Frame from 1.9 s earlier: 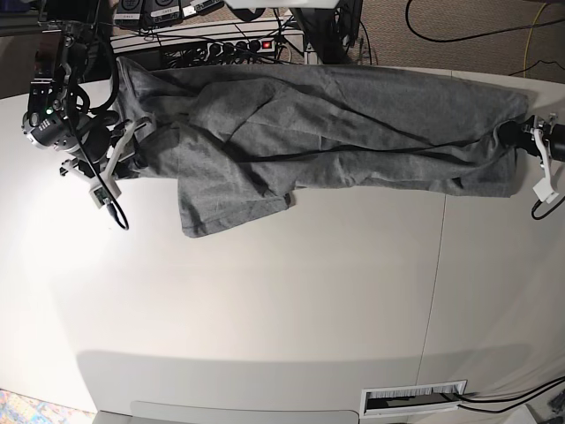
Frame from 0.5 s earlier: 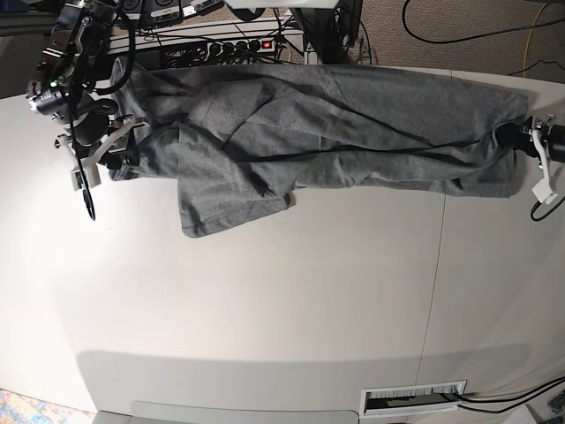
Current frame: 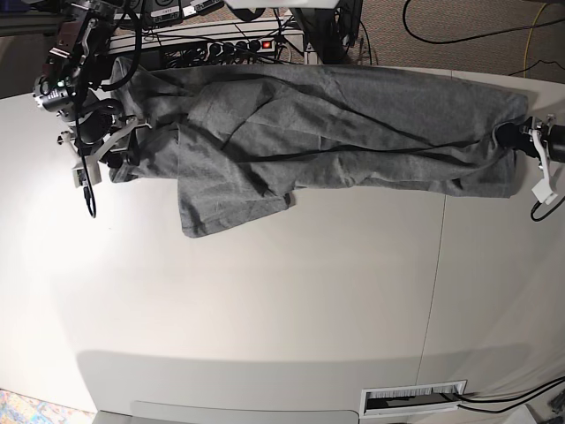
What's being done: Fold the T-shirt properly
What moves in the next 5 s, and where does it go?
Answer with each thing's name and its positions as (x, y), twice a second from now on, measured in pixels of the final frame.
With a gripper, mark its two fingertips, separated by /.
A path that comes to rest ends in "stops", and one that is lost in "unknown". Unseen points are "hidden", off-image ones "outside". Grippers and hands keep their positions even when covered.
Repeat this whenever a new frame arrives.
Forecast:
grey T-shirt: (305, 135) (305, 135) (303, 130) (301, 125) (300, 122) (301, 122) (302, 123) (303, 123) (304, 124) (304, 125) (304, 130)
robot's left gripper: (503, 142)/(498, 140) (502, 143)/(498, 141) (501, 145)/(496, 143) (500, 146)/(495, 144) (500, 146)/(495, 144) (499, 146)/(495, 144) (499, 150)/(494, 148) (497, 171)/(492, 169) stops
robot's right gripper: (138, 153)/(123, 155) (132, 152)/(131, 152) (90, 137)/(89, 137) (94, 124)/(84, 125) (110, 125)/(100, 127) (138, 119)/(137, 119) (149, 139)/(149, 139) (151, 169)/(150, 169) (150, 166)/(149, 166) (128, 138)/(128, 138) (126, 123)/(126, 123)

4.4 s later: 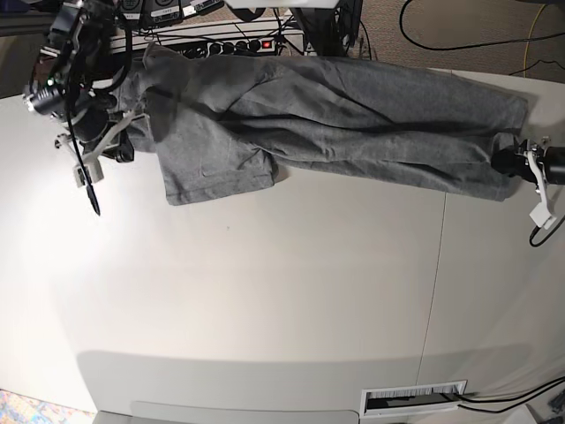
grey T-shirt: (304, 124) (304, 129) (305, 134) (306, 139) (306, 142) (307, 146) (306, 147) (302, 151) stops
robot's left gripper: (497, 171)/(493, 168) (497, 171)/(493, 168) (497, 171)/(493, 168) (501, 182)/(496, 180) (493, 182)/(488, 179) (488, 194)/(482, 191) (469, 163)/(465, 159) (439, 160)/(434, 157) stops
robot's right gripper: (131, 149)/(130, 149) (125, 119)/(125, 119) (128, 157)/(128, 157) (152, 187)/(152, 187) (141, 190)/(141, 191) (135, 198)/(135, 198) (130, 215)/(130, 215) (162, 238)/(149, 240) (181, 253)/(169, 255) (186, 239)/(185, 240) (190, 248)/(188, 248)

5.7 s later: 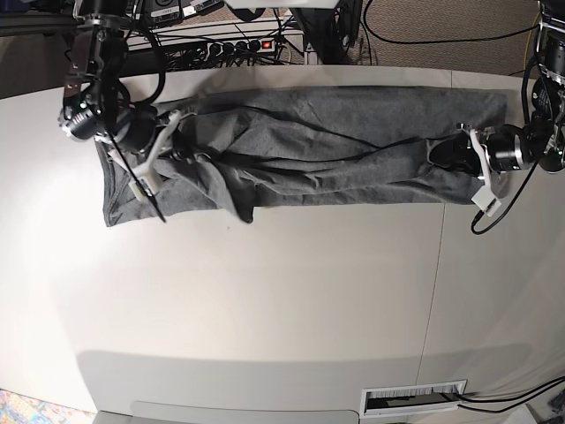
grey T-shirt: (298, 150) (297, 150) (297, 150) (297, 151) (298, 153) (298, 153) (297, 153) (292, 153) (275, 156) (251, 159) (242, 158)
robot's left gripper: (439, 162)/(434, 158) (439, 163)/(434, 159) (439, 163)/(434, 159) (441, 164)/(435, 159) (497, 189)/(491, 186) (508, 166)/(492, 160) (502, 157)/(488, 154) (477, 160)/(475, 160) (427, 177)/(425, 175) (352, 172)/(350, 169) (296, 160)/(293, 157)
robot's right gripper: (187, 145)/(186, 146) (160, 141)/(153, 144) (209, 164)/(202, 168) (222, 156)/(222, 156) (220, 159)/(220, 159) stops

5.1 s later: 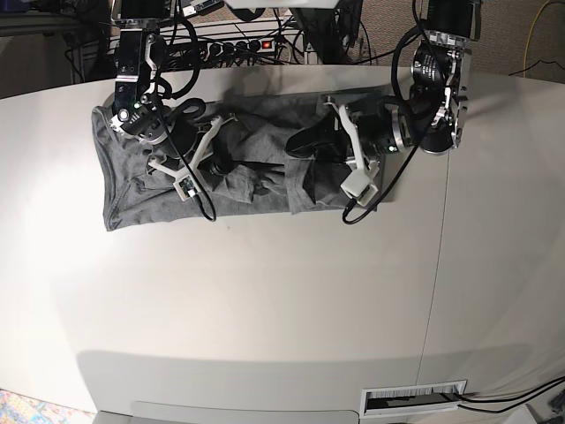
robot's left gripper: (293, 157)/(290, 154) (300, 159)/(289, 145) (260, 164)/(253, 150) (343, 165)/(331, 152) (313, 149)/(311, 147) (249, 118)/(248, 117) (285, 163)/(279, 155) (329, 168)/(329, 168) (335, 167)/(335, 167) stops
robot's right gripper: (220, 160)/(219, 160) (220, 160)/(219, 160) (218, 165)/(217, 165) (217, 165)/(216, 165) (217, 165)/(216, 165) (216, 166)/(216, 166) (216, 166)/(216, 166) (206, 167)/(206, 167) (114, 182)/(110, 183) (58, 179)/(41, 180) (62, 175)/(45, 175)

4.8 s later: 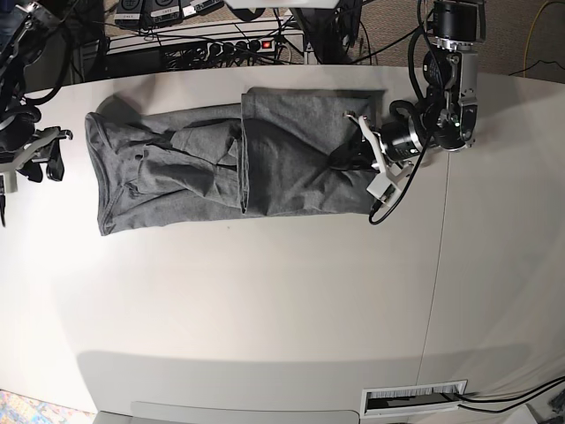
grey T-shirt: (242, 160) (240, 159) (240, 159) (240, 159) (240, 159) (242, 158) (240, 159) (237, 160) (244, 168) (257, 180) (269, 193)
robot's left gripper: (334, 167)/(334, 166) (333, 160)/(333, 160) (333, 160)/(333, 159) (333, 160)/(333, 160) (333, 161)/(333, 160) (333, 161)/(333, 160) (332, 161)/(332, 160) (285, 142)/(284, 142) (278, 147)/(278, 147) (284, 173)/(284, 173) (286, 182)/(285, 182)
robot's right gripper: (62, 169)/(44, 171) (63, 194)/(50, 191) (103, 192)/(89, 193) (109, 181)/(96, 179) (125, 185)/(114, 182) (146, 182)/(136, 179) (149, 178)/(147, 177) (147, 217)/(147, 216) (232, 206)/(231, 206) (254, 238)/(253, 239) (268, 218)/(267, 219)

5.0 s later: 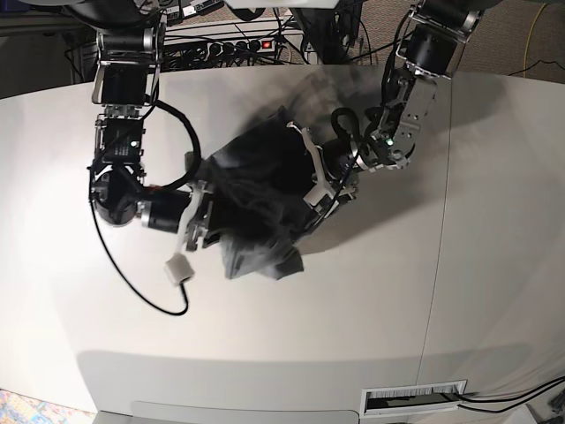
grey T-shirt: (269, 193) (285, 194) (298, 192) (313, 190) (324, 181) (330, 179) (330, 184) stops
robot's left gripper: (286, 182)/(285, 182) (301, 185)/(300, 185) (309, 189)/(308, 189) (352, 179)/(352, 178) (365, 153)/(365, 152) (380, 155)/(380, 154) (429, 177)/(428, 177) (316, 183)/(315, 183) (310, 157)/(310, 157) (284, 116)/(283, 115) (311, 113)/(311, 112)
robot's right gripper: (268, 218)/(267, 219) (285, 210)/(284, 212) (290, 201)/(289, 203) (324, 235)/(322, 236) (350, 206)/(348, 208) (370, 177)/(360, 192) (325, 236)/(314, 248) (268, 206)/(268, 206) (262, 187)/(262, 187) stops

